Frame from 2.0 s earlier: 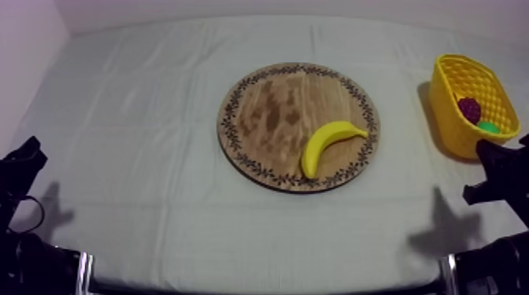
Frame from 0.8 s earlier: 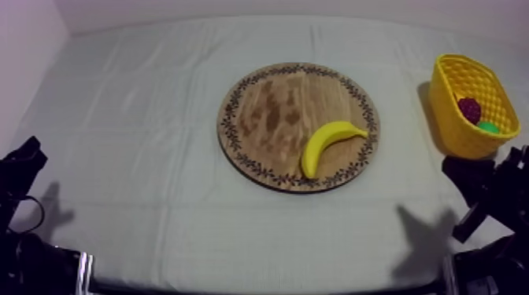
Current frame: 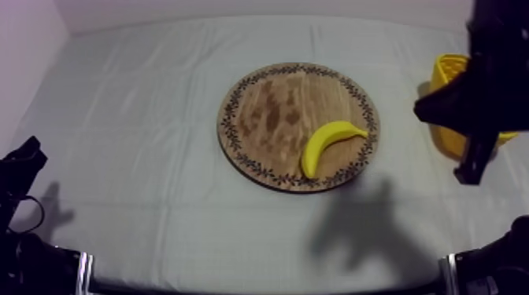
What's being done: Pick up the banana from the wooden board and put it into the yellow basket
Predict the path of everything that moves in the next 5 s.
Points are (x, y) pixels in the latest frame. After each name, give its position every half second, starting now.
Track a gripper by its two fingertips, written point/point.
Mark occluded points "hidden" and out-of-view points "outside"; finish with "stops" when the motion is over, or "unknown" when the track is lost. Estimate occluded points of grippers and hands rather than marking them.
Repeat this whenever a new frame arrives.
yellow banana: (327, 142) (327, 142) (327, 142) (327, 142) (327, 142) (327, 142) (327, 142) (327, 142) (327, 142) (322, 135) (317, 128)
robot's right gripper: (420, 109)/(420, 108) (361, 82)/(361, 82) (342, 95)/(342, 94) (338, 84)/(338, 84) (343, 82)/(335, 61) (346, 112)/(329, 50) (333, 135)/(320, 81) (331, 156)/(318, 107) (324, 155)/(311, 108) (317, 150)/(310, 126) (311, 139)/(306, 122)

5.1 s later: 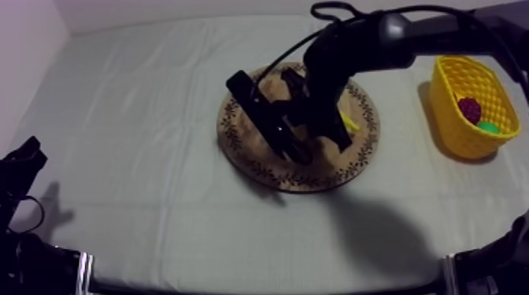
yellow banana: (316, 126) (311, 94) (315, 74) (359, 53) (414, 30) (465, 37) (514, 51) (498, 75) (485, 90) (475, 103) (473, 105)
robot's right gripper: (310, 134)/(305, 116) (300, 98)/(294, 77) (307, 79)/(303, 57) (342, 38)/(348, 19) (401, 27)/(414, 17) (477, 34)/(492, 31) (511, 48)/(524, 48) (493, 71)/(507, 70) (477, 83)/(494, 82) (465, 83)/(501, 81) (473, 71)/(511, 69)

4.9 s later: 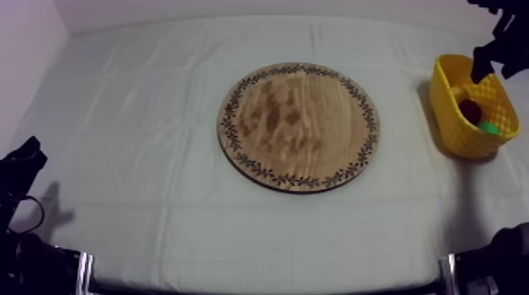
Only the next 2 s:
robot's right gripper: (470, 73)/(508, 71) (490, 73)/(515, 72) (504, 89)/(516, 89) (514, 92)/(515, 91) (505, 123)/(505, 123)

